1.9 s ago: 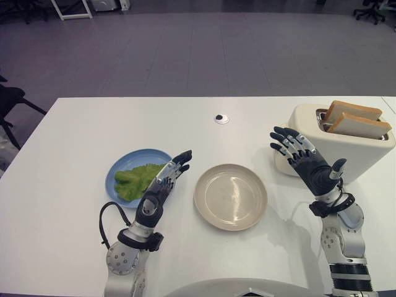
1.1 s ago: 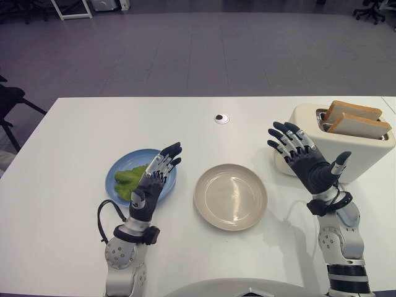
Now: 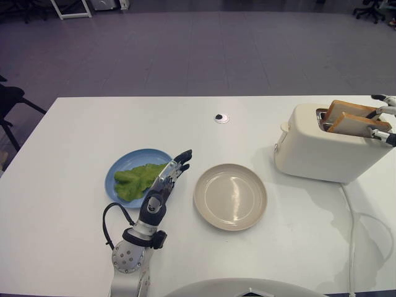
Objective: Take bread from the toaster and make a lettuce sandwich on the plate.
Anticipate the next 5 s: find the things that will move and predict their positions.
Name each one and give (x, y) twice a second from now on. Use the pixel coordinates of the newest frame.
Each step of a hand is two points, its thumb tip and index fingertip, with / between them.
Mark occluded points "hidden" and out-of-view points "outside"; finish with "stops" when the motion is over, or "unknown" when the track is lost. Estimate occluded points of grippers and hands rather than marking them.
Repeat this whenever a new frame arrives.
white bread slice: (355, 133) (353, 131) (359, 75) (237, 193) (233, 195) stops
green lettuce leaf: (140, 181) (140, 181) (140, 181) (140, 181) (140, 181) (139, 179) (139, 176) (156, 162) (220, 186) (230, 195) (227, 195)
left robot hand: (153, 201)/(191, 151) (152, 203)/(189, 152) (152, 202)/(189, 151) (153, 199)/(189, 148) (148, 187)/(154, 145) (143, 186)/(138, 160) (136, 182)/(136, 168) (144, 167)/(152, 153) (213, 186)/(221, 174) (229, 210)/(233, 171) (202, 206)/(209, 159)
right robot hand: (369, 130)/(368, 116) (365, 127)/(367, 114) outside (246, 179)/(242, 168) (260, 159)/(235, 151) (279, 152)/(236, 141) (286, 154)/(237, 141) (291, 152)/(243, 138) (301, 157)/(255, 142) (300, 159)/(253, 143) (349, 122)/(336, 87)

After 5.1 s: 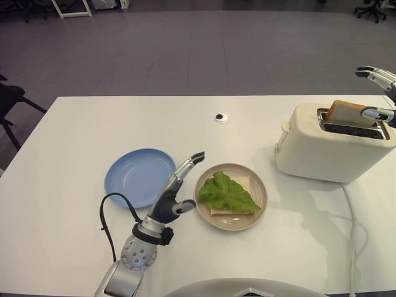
white bread slice: (232, 196) (232, 196) (232, 196) (232, 196) (235, 199) (236, 199) (236, 199) (236, 199) (235, 196) (228, 178) (228, 159)
white bread slice: (349, 120) (316, 134) (284, 148) (251, 162) (235, 187) (238, 189) (235, 192) (235, 191) (233, 188) (227, 171) (228, 150)
green lettuce leaf: (227, 195) (227, 195) (227, 195) (227, 195) (230, 199) (233, 200) (233, 200) (233, 200) (231, 197) (224, 180) (225, 159)
beige plate: (230, 197) (230, 197) (230, 197) (230, 197) (234, 200) (236, 200) (236, 200) (236, 200) (234, 197) (227, 179) (229, 158)
left robot hand: (195, 204)/(204, 157) (184, 202)/(201, 154) (172, 199)/(198, 151) (161, 196)/(195, 148) (179, 199)/(205, 152) (240, 245)/(246, 199) (239, 246)/(244, 202) (215, 260)/(221, 232) (200, 265)/(208, 249) (219, 231)/(225, 216) (207, 204)/(214, 184)
right robot hand: (362, 113)/(357, 73) (331, 126)/(326, 94) (300, 139)/(294, 114) (269, 152)/(263, 135) (248, 177)/(246, 164) (246, 178)/(244, 165) (276, 135)/(243, 102) (283, 206)/(259, 184) (281, 256)/(268, 243) (251, 226)/(244, 211) (249, 203)/(236, 180)

